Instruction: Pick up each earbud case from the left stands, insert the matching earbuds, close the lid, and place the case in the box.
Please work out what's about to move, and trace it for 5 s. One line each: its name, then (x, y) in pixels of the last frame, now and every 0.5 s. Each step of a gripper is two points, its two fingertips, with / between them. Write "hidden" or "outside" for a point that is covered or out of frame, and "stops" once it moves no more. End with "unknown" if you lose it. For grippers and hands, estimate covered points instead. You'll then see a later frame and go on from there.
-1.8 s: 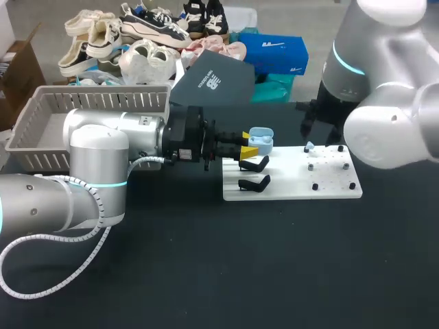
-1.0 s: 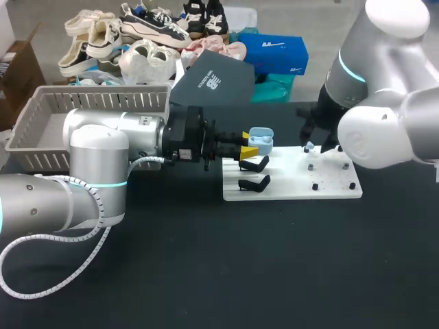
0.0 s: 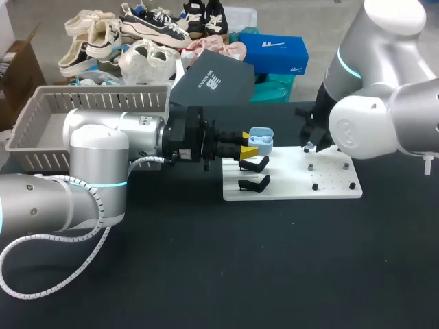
light blue earbud: (309, 146) (309, 146) (312, 137) (314, 122) (292, 113) (267, 114) (260, 115) (257, 120) (257, 125) (257, 129) (256, 132)
robot's right gripper: (305, 146)/(317, 150) (308, 147)/(313, 149) (309, 138)/(314, 140) (321, 123)/(327, 125) (291, 107)/(298, 107) (261, 115)/(268, 115) (258, 114)/(265, 114) (254, 118)/(260, 116) (255, 125)/(262, 123) (254, 128)/(261, 127) (252, 131)/(259, 130)

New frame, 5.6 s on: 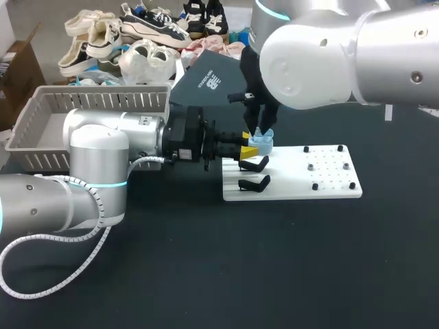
light blue earbud case: (261, 141) (261, 141) (261, 141) (261, 141) (261, 141) (261, 141) (261, 141) (261, 142) (261, 143) (253, 139) (223, 132)
robot's left gripper: (258, 143)/(258, 151) (258, 143)/(258, 151) (258, 143)/(258, 151) (258, 143)/(258, 151) (258, 143)/(258, 151) (258, 143)/(258, 151) (258, 143)/(258, 151) (258, 143)/(258, 151) (258, 143)/(258, 151) (258, 142)/(257, 150) (223, 130)/(224, 137)
robot's right gripper: (255, 133)/(261, 132) (254, 134)/(261, 133) (254, 134)/(261, 134) (254, 136)/(261, 135) (248, 134)/(263, 132) (256, 116)/(296, 114) (263, 121)/(303, 120) (265, 128)/(305, 127) (270, 129)/(310, 128) (282, 115)/(323, 114) (299, 123)/(339, 121)

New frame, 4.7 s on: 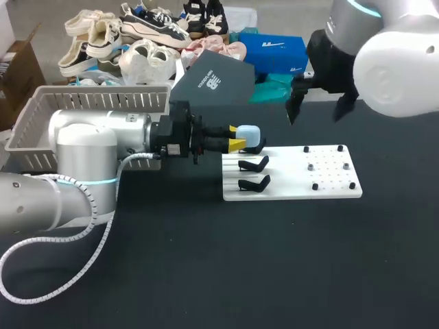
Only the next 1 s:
light blue earbud case: (248, 136) (206, 129) (147, 132)
robot's left gripper: (246, 136)/(246, 143) (204, 129)/(205, 136) (141, 133)/(146, 139)

